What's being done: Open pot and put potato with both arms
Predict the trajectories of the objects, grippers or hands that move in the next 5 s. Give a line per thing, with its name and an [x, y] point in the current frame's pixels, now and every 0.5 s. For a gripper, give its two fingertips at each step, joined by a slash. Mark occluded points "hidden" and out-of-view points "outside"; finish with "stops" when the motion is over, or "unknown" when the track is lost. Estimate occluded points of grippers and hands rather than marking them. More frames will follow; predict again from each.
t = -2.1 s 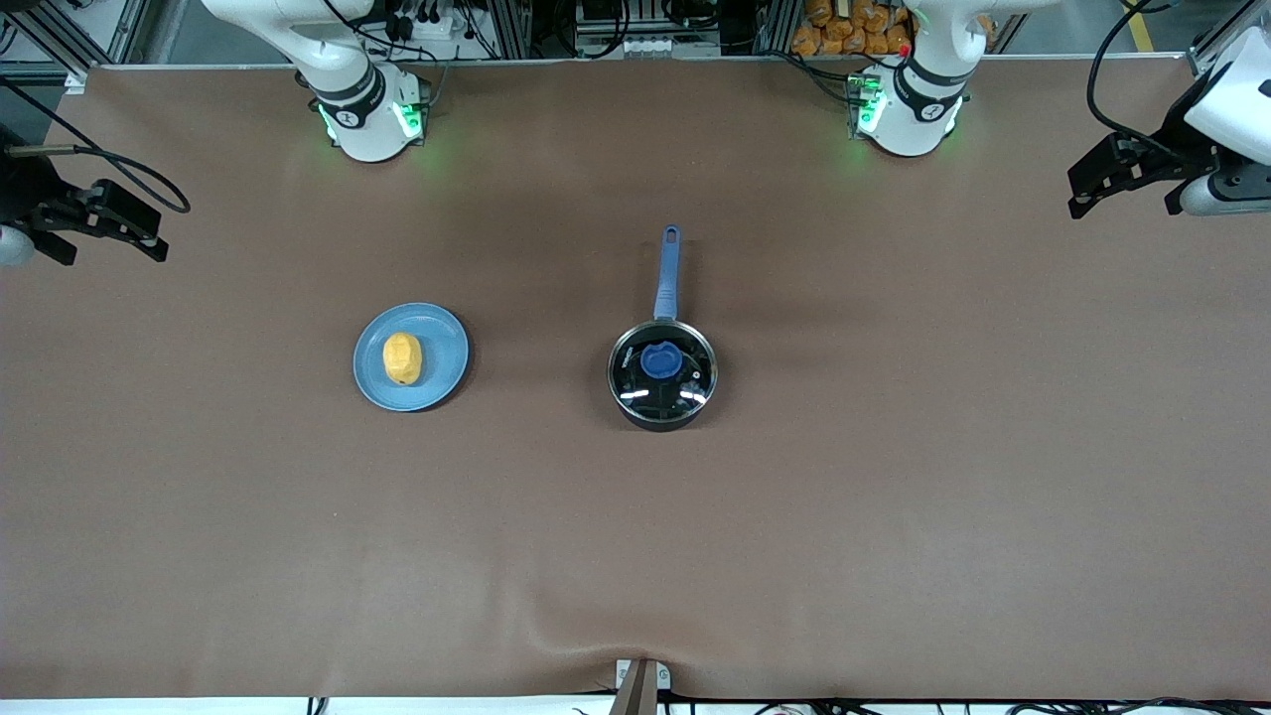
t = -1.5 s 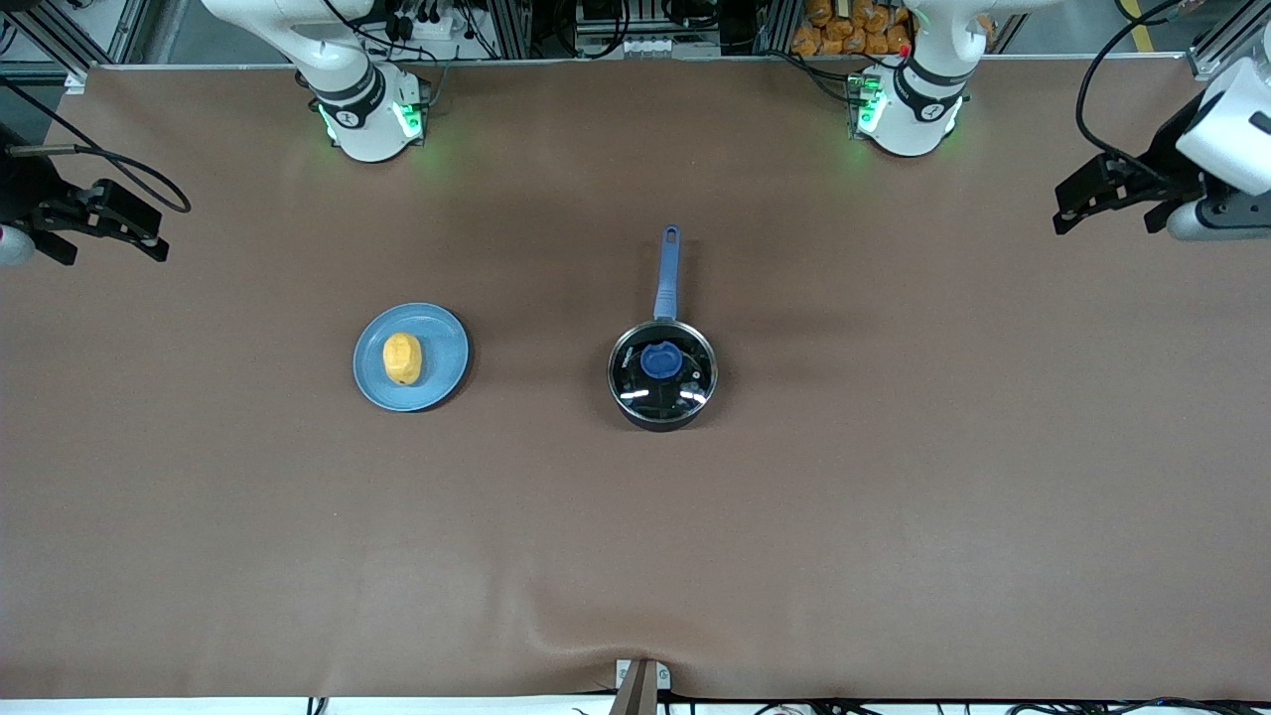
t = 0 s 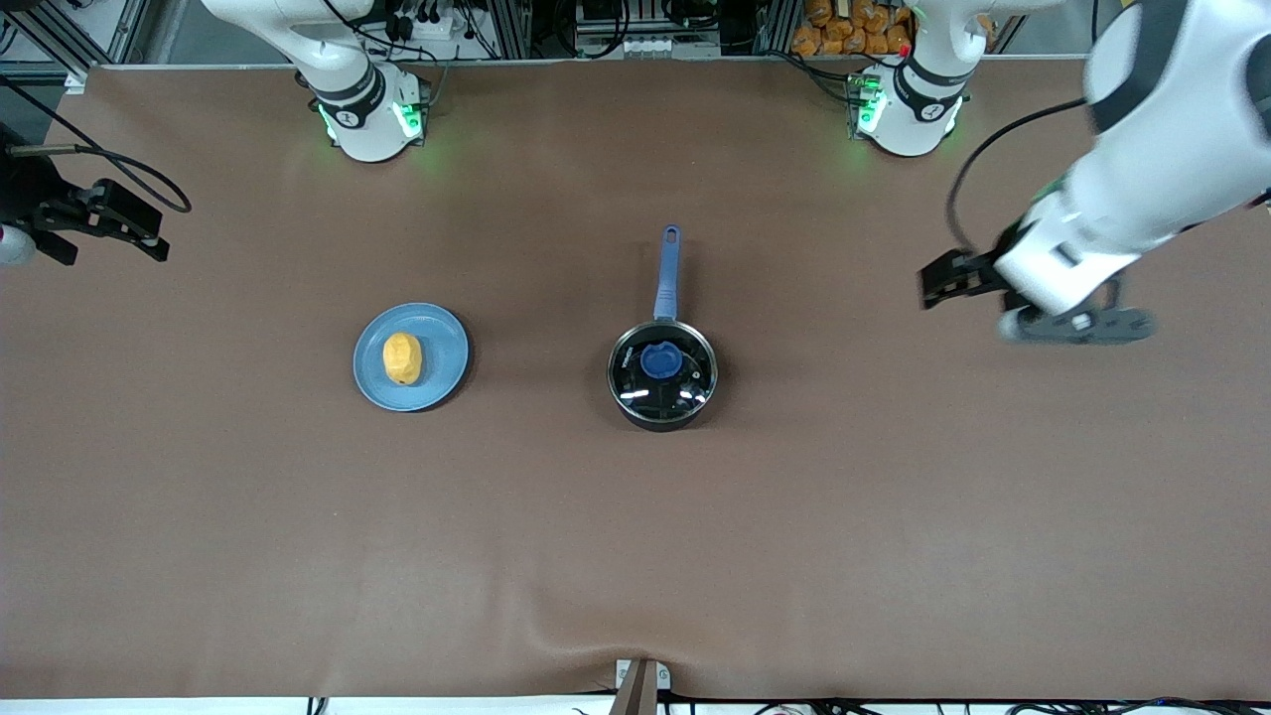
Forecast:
glass lid with blue knob: [661, 369] [661, 369] [661, 369] [661, 369] [661, 369] [662, 368] [663, 366] [759, 369] [858, 375] [926, 393] [939, 401]
robot's left gripper: [928, 302]/[1002, 304] [736, 368]/[799, 351] [653, 380]/[707, 355] [628, 378]/[679, 356] [630, 380]/[681, 358] [641, 376]/[677, 360] [648, 369]/[684, 353] [696, 370]/[737, 354] [849, 381]/[893, 368] [937, 407]/[977, 399] [930, 404]/[967, 399]
robot's right gripper: [78, 257]/[163, 254] [78, 257]/[163, 254] [116, 284]/[198, 278] [190, 314]/[264, 310] [259, 336]/[325, 334] [305, 334]/[366, 331] [320, 339]/[379, 336] [340, 356]/[395, 353] [358, 359]/[410, 356] [372, 362]/[422, 358] [379, 361]/[421, 358]

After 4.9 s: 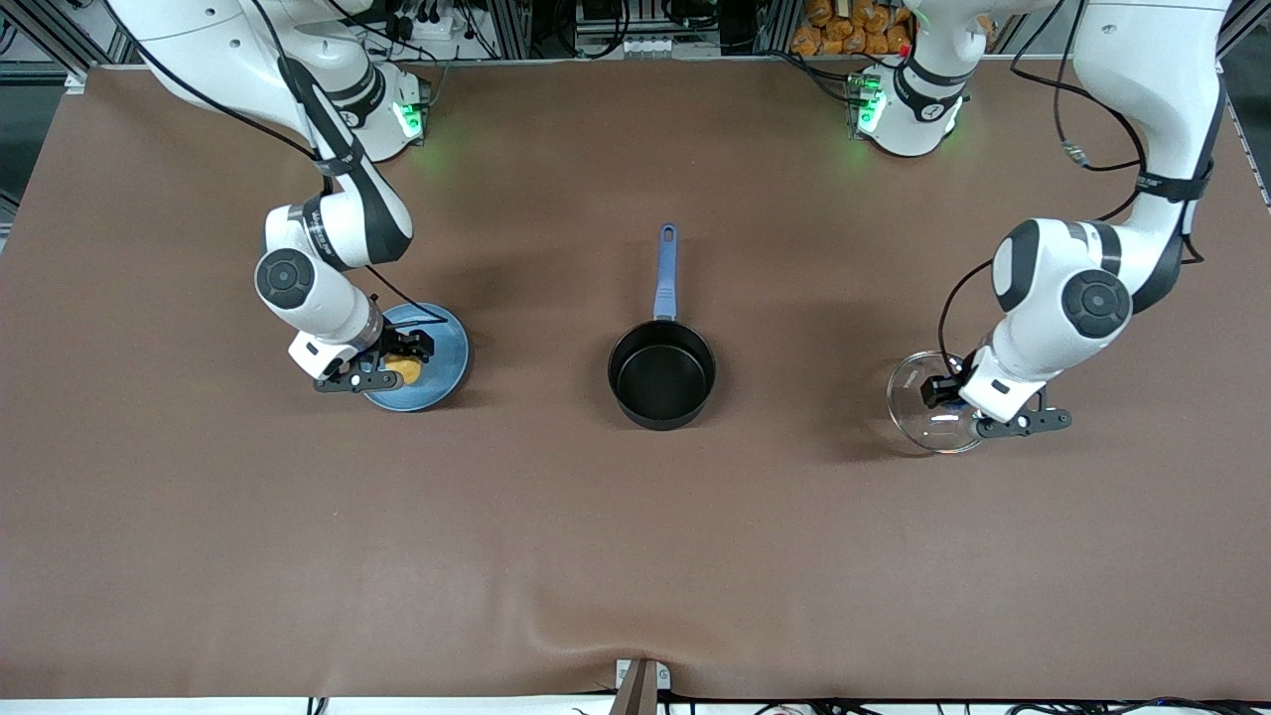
yellow potato: [403, 357] [399, 354] [420, 316] [528, 310] [607, 324] [630, 338] [646, 351] [662, 365] stops
robot's left gripper: [933, 404]/[970, 399] [930, 401]/[966, 396] [925, 399]/[960, 395] [926, 402]/[978, 395] [953, 403]/[1010, 394] [974, 390]/[1037, 380] [995, 383]/[1062, 372] [1039, 344]/[1112, 331] [1073, 298]/[1152, 284] [1082, 265]/[1163, 252] [1085, 249]/[1167, 237]
robot's right gripper: [376, 361]/[423, 357] [383, 354]/[413, 351] [398, 315]/[434, 311] [512, 306]/[549, 305] [592, 320]/[628, 319] [633, 337]/[667, 338] [645, 354]/[677, 354] [647, 365]/[678, 365] [647, 373]/[678, 372] [639, 372]/[687, 371] [638, 372]/[692, 371]

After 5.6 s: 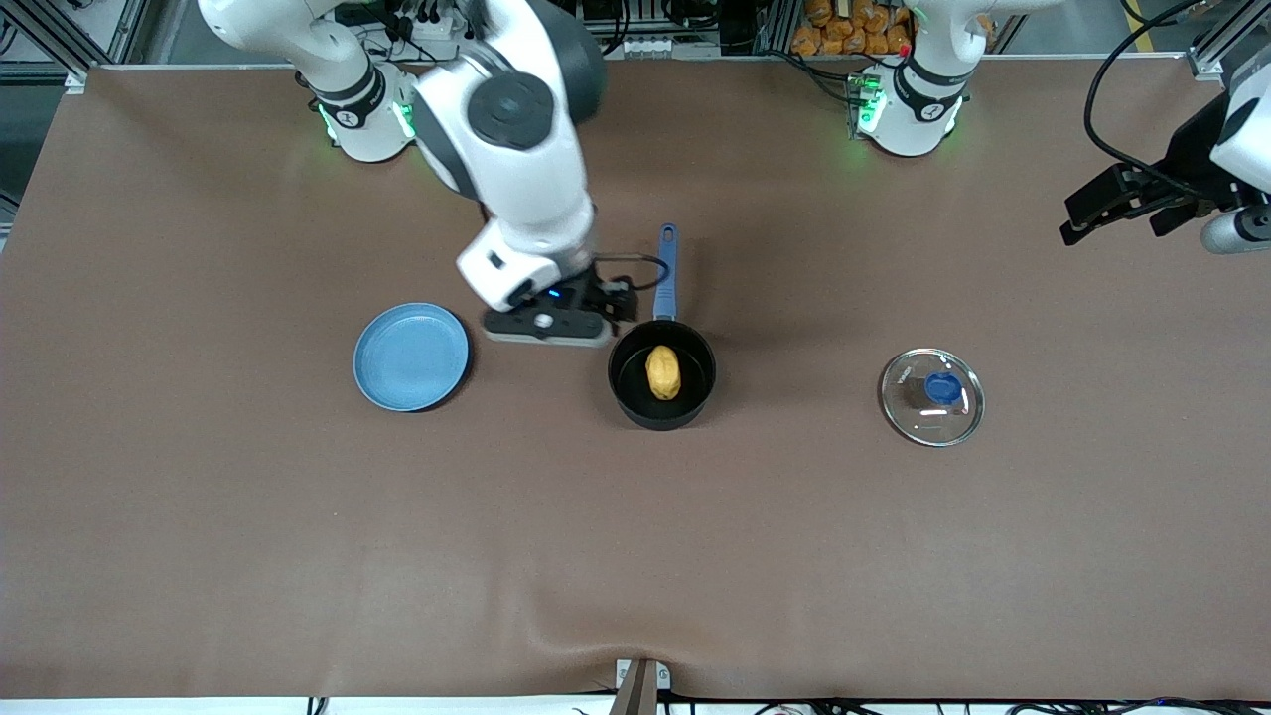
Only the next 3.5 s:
robot's right gripper: [544, 326]/[613, 330] [349, 271]/[429, 268] [142, 225]/[228, 218] [34, 205]/[120, 202] [27, 203]/[111, 201] [31, 207]/[114, 204] [56, 210]/[141, 204] [53, 211]/[139, 205]

